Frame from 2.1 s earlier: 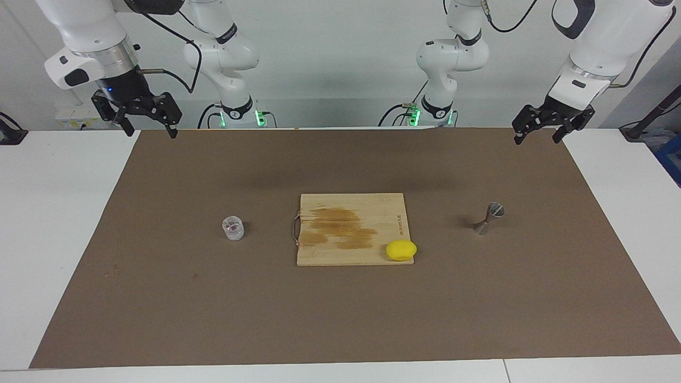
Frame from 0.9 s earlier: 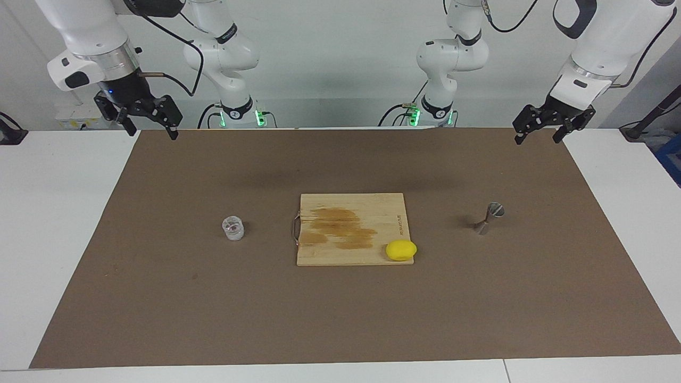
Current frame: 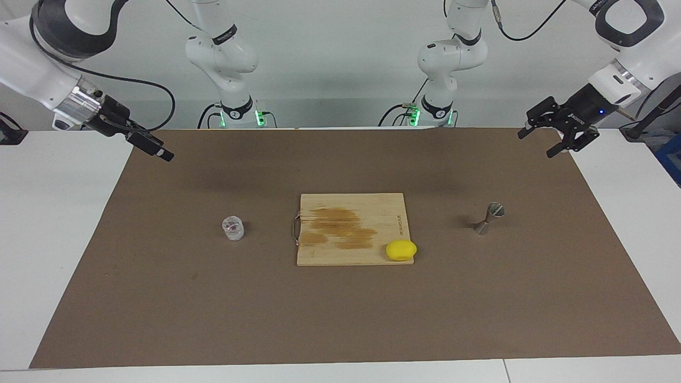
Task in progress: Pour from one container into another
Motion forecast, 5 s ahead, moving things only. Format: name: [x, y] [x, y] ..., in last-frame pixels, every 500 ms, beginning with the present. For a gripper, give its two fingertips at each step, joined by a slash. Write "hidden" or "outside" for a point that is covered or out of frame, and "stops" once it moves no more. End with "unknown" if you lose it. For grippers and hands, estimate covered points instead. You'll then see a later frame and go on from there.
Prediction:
robot's left gripper: [522, 136]/[549, 153] [521, 152]/[541, 178] [513, 159]/[529, 189] [515, 173]/[529, 203] [510, 177]/[523, 205] [500, 187]/[513, 214] [497, 190]/[511, 215] [493, 195]/[509, 220] [485, 196]/[501, 220] stops
robot's right gripper: [162, 146]/[172, 157] [184, 169]/[186, 186] [191, 178]/[184, 202] [210, 187]/[204, 215] [221, 196]/[217, 224] [223, 205]/[219, 232] [230, 210]/[226, 237] [231, 213]/[227, 240] [234, 215]/[230, 241] stops

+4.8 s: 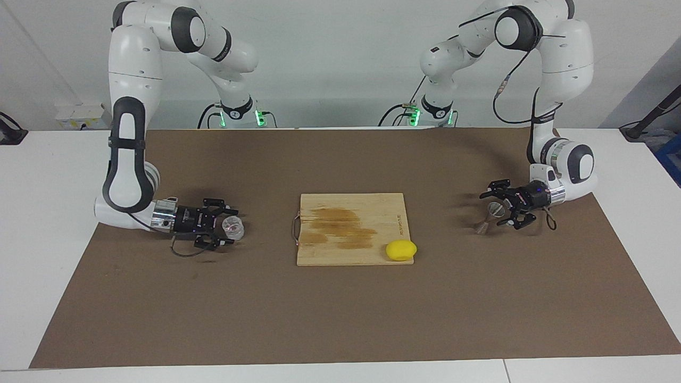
small clear glass: [233, 228] [233, 228] [233, 228] [234, 227] [233, 227] [232, 226] [225, 222] [215, 211] [219, 203] [230, 201] [236, 202]
metal jigger: [490, 218] [490, 218] [490, 218] [489, 217] [486, 216] [468, 213] [437, 206] [398, 200] [372, 202] [359, 205] [354, 207]
robot's left gripper: [483, 198]/[499, 223] [479, 199]/[495, 224] [476, 200]/[493, 225] [475, 203]/[490, 225] [476, 214]/[478, 216] [455, 212]/[456, 214] [423, 201]/[423, 203] [382, 193]/[382, 195] [346, 198]/[346, 200] [342, 203]/[343, 205] [337, 205]/[338, 207]
robot's right gripper: [238, 215]/[235, 241] [239, 215]/[235, 242] [239, 215]/[235, 242] [241, 220]/[239, 237] [241, 222]/[240, 236] [240, 222]/[238, 237] [233, 220]/[231, 234] [223, 209]/[220, 224] [228, 200]/[224, 216] [238, 198]/[235, 214] [246, 199]/[243, 215]

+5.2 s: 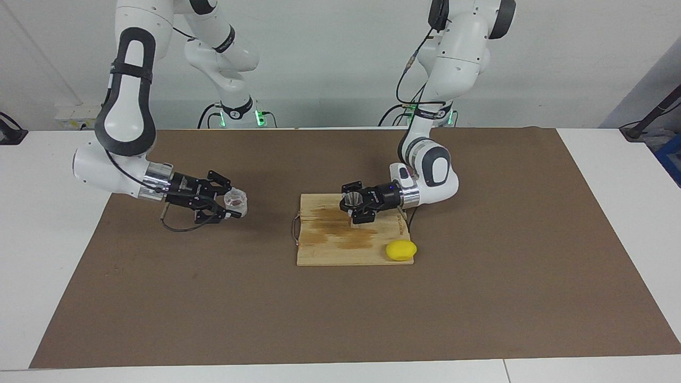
small clear glass: [236, 202] [237, 202] [246, 202] [248, 202] [248, 202] [249, 202] [250, 202] [258, 200] [263, 201] [280, 202] [287, 201]
metal jigger: [352, 209] [348, 212] [347, 212] [344, 211] [339, 210] stops
robot's left gripper: [336, 207]/[336, 209] [332, 212]/[332, 214] [330, 212]/[331, 213] [328, 211]/[328, 213] [321, 208]/[321, 209] [318, 208]/[319, 210] [318, 207]/[320, 213] [319, 203]/[326, 220] [324, 200]/[335, 225] [328, 202]/[339, 227] [323, 198]/[333, 223]
robot's right gripper: [245, 199]/[242, 215] [245, 198]/[243, 214] [257, 198]/[255, 214] [256, 199]/[254, 215] [256, 199]/[254, 215] [256, 199]/[254, 215] [258, 198]/[256, 214] [265, 197]/[264, 213] [270, 197]/[269, 213] [286, 199]/[285, 215] [293, 198]/[292, 214]

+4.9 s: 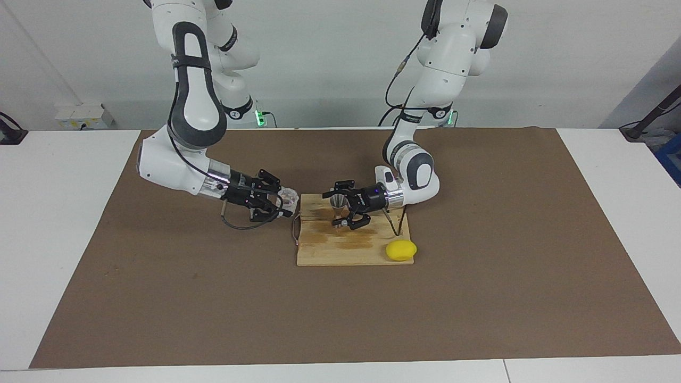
small clear glass: [287, 201] [287, 201] [287, 201] [294, 201] [310, 202] [323, 199] [323, 196] stops
robot's left gripper: [324, 198]/[333, 223] [327, 196]/[337, 221] [338, 193]/[348, 218] [366, 191]/[378, 215] [426, 175]/[437, 199] [475, 160]/[486, 184] [518, 143]/[528, 169] [541, 133]/[555, 163] [542, 134]/[570, 159] [555, 130]/[589, 141] [556, 128]/[590, 134]
robot's right gripper: [293, 198]/[292, 214] [293, 198]/[292, 214] [292, 198]/[291, 214] [299, 198]/[298, 214] [315, 202]/[314, 217] [325, 198]/[324, 213] [325, 196]/[326, 211] [324, 192]/[325, 206] stops

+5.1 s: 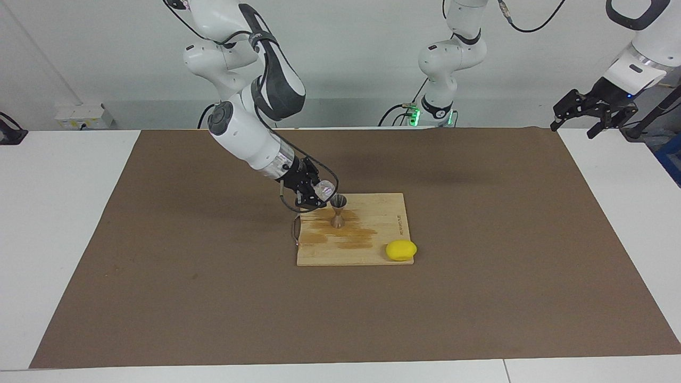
robot's left gripper: [556, 128]/[590, 134] [560, 130]/[594, 136] [546, 138]/[585, 140] [536, 139]/[575, 142] [533, 142]/[572, 145] [535, 136]/[575, 137] [536, 127]/[577, 129] [534, 128]/[574, 129] stops

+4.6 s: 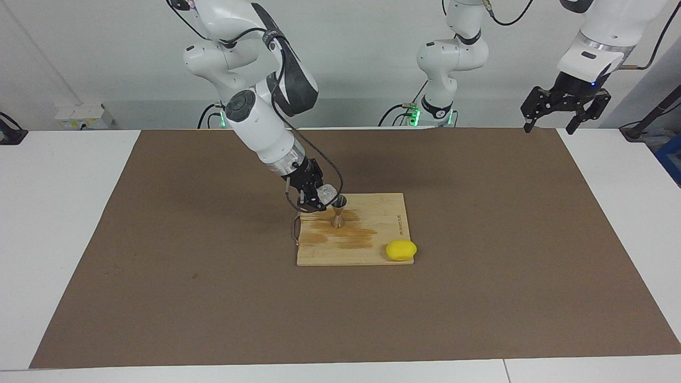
small clear glass: [326, 194] [328, 190] [298, 194] [259, 198] [251, 216] [253, 220] [253, 224] [248, 224] [237, 222] [233, 222] [231, 223]
robot's right gripper: [325, 194]/[324, 209] [329, 191]/[328, 206] [304, 192]/[301, 208] [267, 196]/[262, 212] [262, 213]/[256, 228] [264, 219]/[260, 233] [262, 222]/[259, 235] [261, 221]/[257, 235] [247, 220]/[243, 233] [242, 218]/[237, 232] [241, 220]/[237, 234]

